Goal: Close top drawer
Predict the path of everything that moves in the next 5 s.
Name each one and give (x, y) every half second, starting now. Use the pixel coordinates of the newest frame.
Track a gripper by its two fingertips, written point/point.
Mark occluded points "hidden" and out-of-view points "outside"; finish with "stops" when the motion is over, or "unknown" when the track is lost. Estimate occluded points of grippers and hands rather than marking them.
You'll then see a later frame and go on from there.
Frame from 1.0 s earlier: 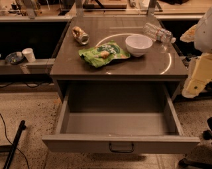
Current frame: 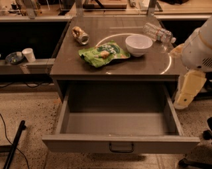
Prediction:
grey drawer with black handle: (120, 119) (120, 119) (120, 119) (120, 119) (120, 119) (120, 119) (120, 119) (120, 118) (120, 116) (119, 113) (119, 111)
white robot gripper with yellow fingers: (170, 54)/(178, 107) (158, 84)/(169, 130) (155, 116)/(162, 143) (157, 130)/(162, 149) (158, 144)/(162, 155) (158, 153)/(160, 159) (154, 151)/(156, 158) (150, 149)/(152, 155) (148, 146)/(150, 152) (145, 142)/(147, 149) (143, 140)/(145, 149)

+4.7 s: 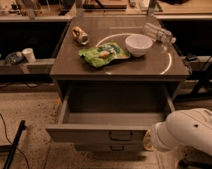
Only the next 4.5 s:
grey drawer with black handle: (119, 112) (119, 111) (119, 107) (118, 102) (118, 101) (118, 101) (118, 99) (118, 98) (118, 99) (118, 95)
white robot gripper with yellow fingers: (144, 141)/(146, 148) (142, 140)/(144, 150) (141, 131)/(148, 160) (141, 121)/(152, 168) (138, 125)/(143, 153) (136, 124)/(138, 136) (134, 122)/(135, 127) (133, 120)/(134, 125) (133, 120)/(135, 125) (134, 111)/(137, 135)

